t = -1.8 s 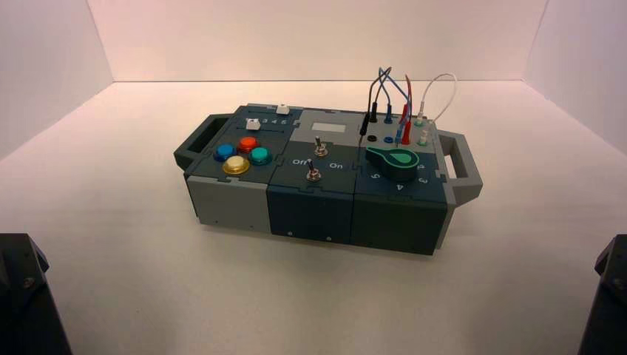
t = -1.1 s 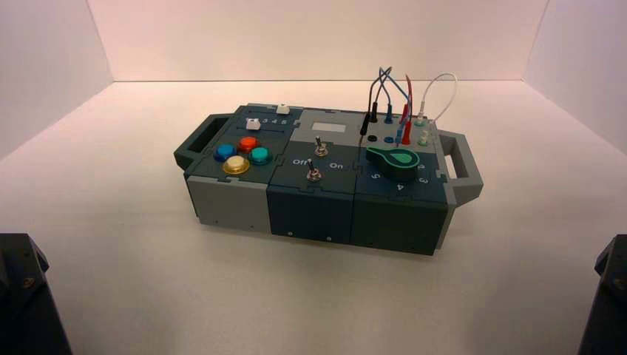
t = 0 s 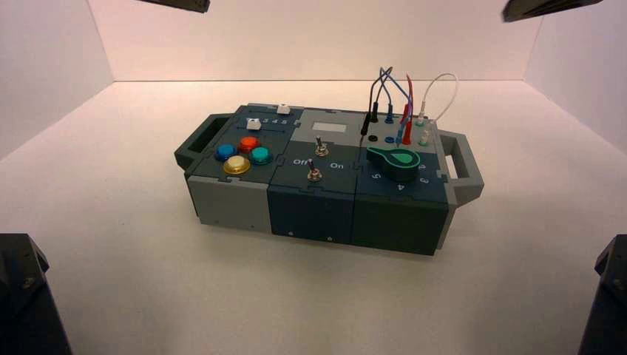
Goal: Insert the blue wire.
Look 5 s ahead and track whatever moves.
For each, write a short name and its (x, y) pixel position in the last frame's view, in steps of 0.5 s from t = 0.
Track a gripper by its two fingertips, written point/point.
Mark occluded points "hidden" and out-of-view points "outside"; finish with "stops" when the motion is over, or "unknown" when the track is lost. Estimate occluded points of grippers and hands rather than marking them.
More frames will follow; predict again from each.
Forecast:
robot's left gripper: (197, 5)/(198, 5) (219, 47)/(220, 47) (220, 37)/(220, 37) (220, 33)/(221, 34) (221, 32)/(221, 33) (220, 31)/(221, 31) (220, 30)/(221, 30) (219, 24)/(219, 24) stops
robot's right gripper: (522, 11)/(522, 11) (461, 35)/(482, 41) (439, 41)/(480, 61) (438, 83)/(480, 99) (405, 122)/(453, 131) (395, 131)/(442, 136) (389, 122)/(434, 126) (385, 128)/(430, 130) (377, 128)/(423, 130) (380, 130)/(417, 131) (393, 134)/(400, 135)

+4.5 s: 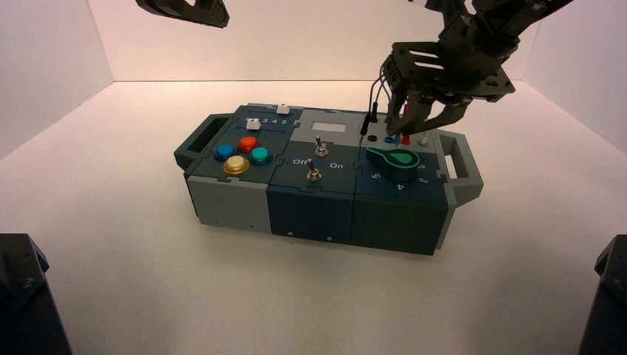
robot's left gripper: (218, 20)/(219, 20) (217, 20)/(217, 20) (216, 20)/(217, 20) (214, 19)/(215, 19) (214, 18)/(215, 18) (215, 18)/(215, 18) (214, 15)/(214, 15) (214, 14)/(214, 14) (213, 11)/(213, 11) stops
robot's right gripper: (380, 130)/(417, 131) (393, 134)/(400, 135) (393, 125)/(399, 125) (388, 111)/(395, 111) (388, 112)/(394, 112) (384, 116)/(390, 116) stops

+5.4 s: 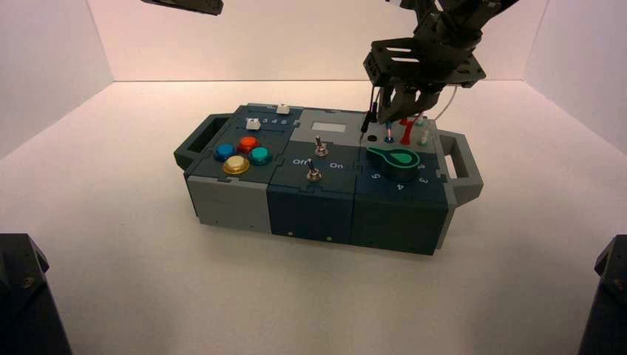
robot's left gripper: (211, 7)/(212, 7) (210, 7)/(210, 7) (209, 6)/(210, 6) (209, 6)/(210, 6) (209, 6)/(210, 6) (209, 6)/(210, 6) (209, 5)/(210, 5) (206, 5)/(207, 5) outside outside outside
robot's right gripper: (382, 117)/(389, 117) (382, 120)/(388, 119) (383, 122)/(390, 122) (386, 125)/(393, 125) (387, 126)/(393, 126) (388, 130)/(394, 130) (385, 132)/(391, 132) (377, 139)/(384, 138) (373, 137)/(384, 136) (375, 138)/(392, 136) (387, 136)/(406, 133)

